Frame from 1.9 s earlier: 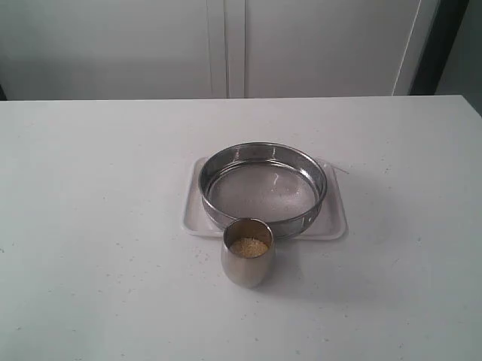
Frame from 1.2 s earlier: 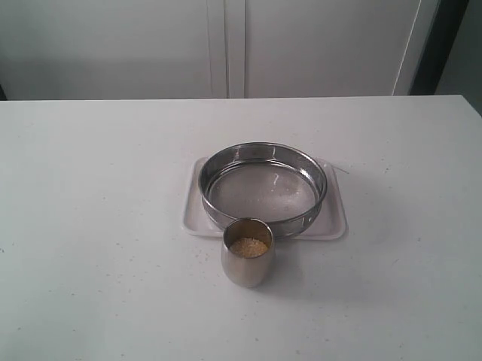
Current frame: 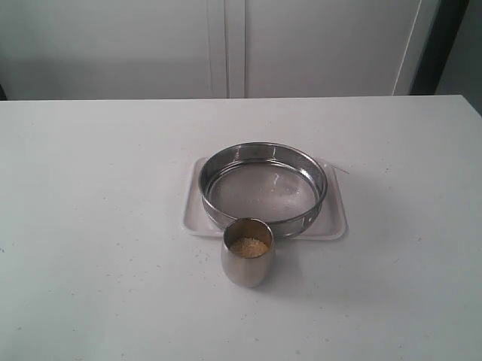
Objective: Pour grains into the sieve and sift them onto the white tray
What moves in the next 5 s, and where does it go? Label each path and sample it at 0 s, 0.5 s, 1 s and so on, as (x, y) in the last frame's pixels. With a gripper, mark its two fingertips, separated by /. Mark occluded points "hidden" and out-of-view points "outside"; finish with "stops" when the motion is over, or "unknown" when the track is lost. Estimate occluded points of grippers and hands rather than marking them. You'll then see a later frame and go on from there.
robot's right gripper: outside outside outside (385, 198)/(385, 198) (328, 243)/(328, 243) (318, 273)/(318, 273) (285, 296)/(312, 255) (261, 302)/(295, 249) (236, 274)/(272, 226) (232, 284)/(267, 234) (238, 302)/(272, 251)

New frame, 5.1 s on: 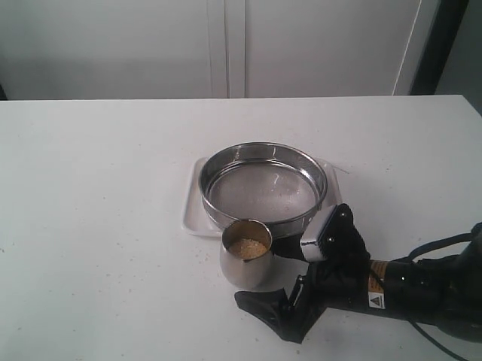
steel cup: (247, 253) (247, 253) (244, 254) (241, 254) (238, 253) (234, 252) (230, 250) (226, 247) (225, 245) (236, 215) (261, 187)
white tray: (264, 199) (264, 199) (263, 197) (263, 196) (261, 193) (260, 190) stops
yellow grains: (247, 251) (247, 251) (244, 252) (241, 252) (238, 251) (235, 249) (232, 248) (229, 246) (226, 244) (238, 216) hidden
robot's right gripper: (237, 299)/(271, 249) (237, 295)/(272, 245) (228, 285)/(262, 233) (203, 284)/(235, 230) (198, 284)/(230, 231) (194, 284)/(226, 234) (197, 273)/(222, 236) (197, 273)/(222, 237) (191, 271)/(214, 228) (197, 251)/(225, 209) (210, 210)/(247, 177)

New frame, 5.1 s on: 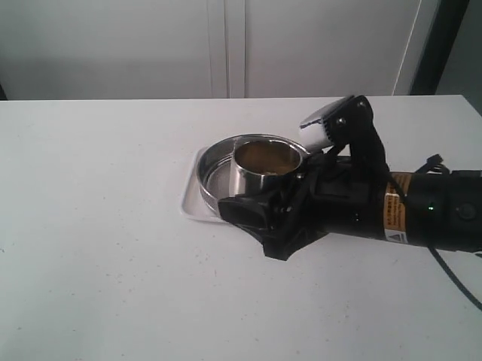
steel cup: (266, 182) (285, 157) (326, 123) (327, 120) (328, 116) (320, 111) (310, 106) (300, 101) (301, 97) (304, 85) (307, 100)
robot's right gripper: (219, 205)/(258, 175) (240, 179)/(283, 155) (280, 140)/(324, 126) (283, 119)/(325, 107) (287, 126)/(329, 115) (282, 120)/(323, 111) (277, 112)/(316, 106) (269, 123)/(305, 103) (266, 113)/(304, 94) (277, 94)/(321, 76) (282, 124)/(323, 100)

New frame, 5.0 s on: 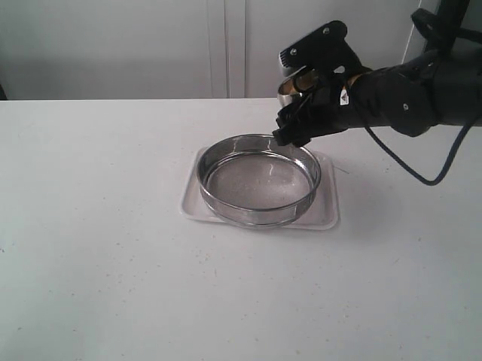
steel cup: (307, 100) (305, 123) (298, 131) (294, 129) (288, 126) (285, 133) (281, 140) (291, 137) (307, 142) (292, 133) (286, 132)
yellow grains: hidden hidden hidden hidden hidden hidden (259, 154) (268, 153) (274, 178) (268, 180) (265, 180)
robot's right gripper: (282, 124)/(323, 100) (283, 149)/(320, 120) (281, 156)/(313, 124) (282, 156)/(306, 120) (282, 155)/(299, 117) (279, 168)/(284, 127) (284, 170)/(285, 128) (295, 168)/(300, 126) (316, 172)/(321, 129) (296, 159)/(303, 116) (288, 156)/(290, 113)

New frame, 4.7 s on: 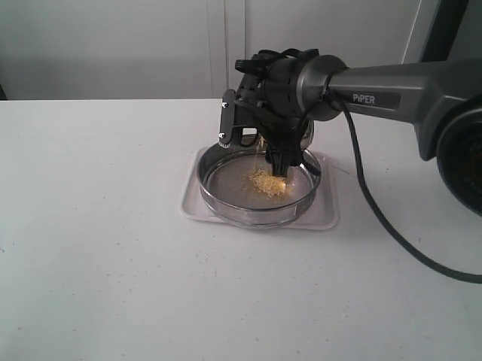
steel cup: (286, 132) (286, 133) (288, 133) (294, 134) (297, 131) (294, 125) (288, 124) (285, 123) (281, 127) (285, 128) (284, 133)
yellow grains: (267, 181) (265, 180) (261, 180) (257, 184) stops
robot's right gripper: (290, 156)/(296, 114) (292, 156)/(291, 112) (297, 156)/(292, 111) (313, 160)/(308, 115) (319, 150)/(311, 104) (327, 134)/(307, 92) (316, 131)/(292, 93) (311, 133)/(286, 96) (302, 141)/(277, 104) (309, 143)/(288, 104) (308, 158)/(291, 117)

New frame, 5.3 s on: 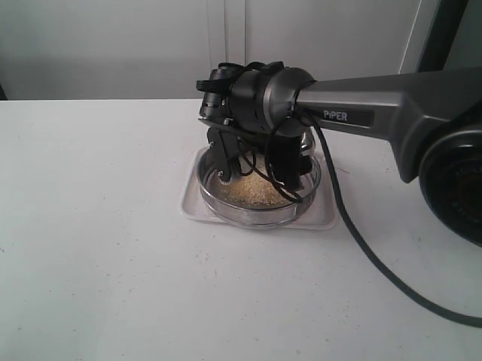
steel cup: (282, 139) (278, 135) (262, 128) (244, 118) (241, 92) (222, 75) (232, 85) (249, 94) (267, 130) (280, 161) (291, 187)
robot's right gripper: (304, 168)/(291, 126) (298, 168)/(292, 123) (268, 155)/(275, 109) (236, 153)/(264, 118) (216, 119)/(250, 100) (195, 97)/(228, 85) (203, 105)/(237, 90) (219, 118)/(255, 99) (238, 159)/(275, 136) (265, 197)/(304, 170) (259, 220)/(296, 192)

